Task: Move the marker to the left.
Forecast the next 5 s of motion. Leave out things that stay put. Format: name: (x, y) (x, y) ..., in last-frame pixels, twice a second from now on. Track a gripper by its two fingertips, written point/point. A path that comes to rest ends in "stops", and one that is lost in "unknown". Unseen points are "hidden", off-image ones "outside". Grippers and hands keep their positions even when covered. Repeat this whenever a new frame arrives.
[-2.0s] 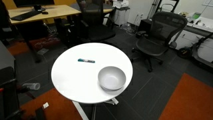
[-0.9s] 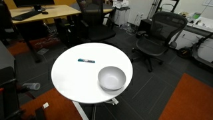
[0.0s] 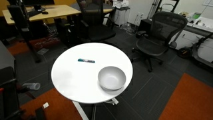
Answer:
gripper: (30, 36)/(30, 28) (40, 34)/(41, 26) (52, 37)/(55, 30) (66, 45)/(70, 37) (75, 49)/(79, 42) (76, 52)/(80, 45) (78, 57)/(82, 50) (82, 59)/(85, 52) (83, 61)/(86, 54) (84, 62)/(87, 56) (85, 62)/(86, 59)

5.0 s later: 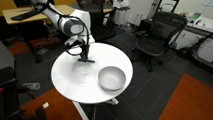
teal marker: (87, 61) (85, 55) (84, 49) (83, 44) (79, 43) (76, 41) (76, 41) (76, 41) (78, 40) (81, 40) (79, 41)
gripper: (85, 62)/(86, 59) (86, 60)/(87, 58) (86, 51)/(87, 50) (82, 44)/(82, 44) (77, 42)/(78, 41) (74, 41)/(76, 40) (75, 42)/(76, 41) (75, 42)/(77, 41) (77, 41)/(79, 41) (80, 40)/(82, 40) (77, 40)/(79, 39)

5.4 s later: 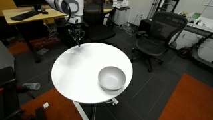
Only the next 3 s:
teal marker: (77, 42) (78, 45) (78, 49) (79, 50) (79, 50) (77, 50) (80, 50)
gripper: (76, 42)/(78, 42) (77, 45)/(79, 45) (78, 47)/(80, 47) (75, 47)/(83, 46) (76, 41)/(85, 40) (74, 37)/(83, 35) (70, 35)/(79, 32)

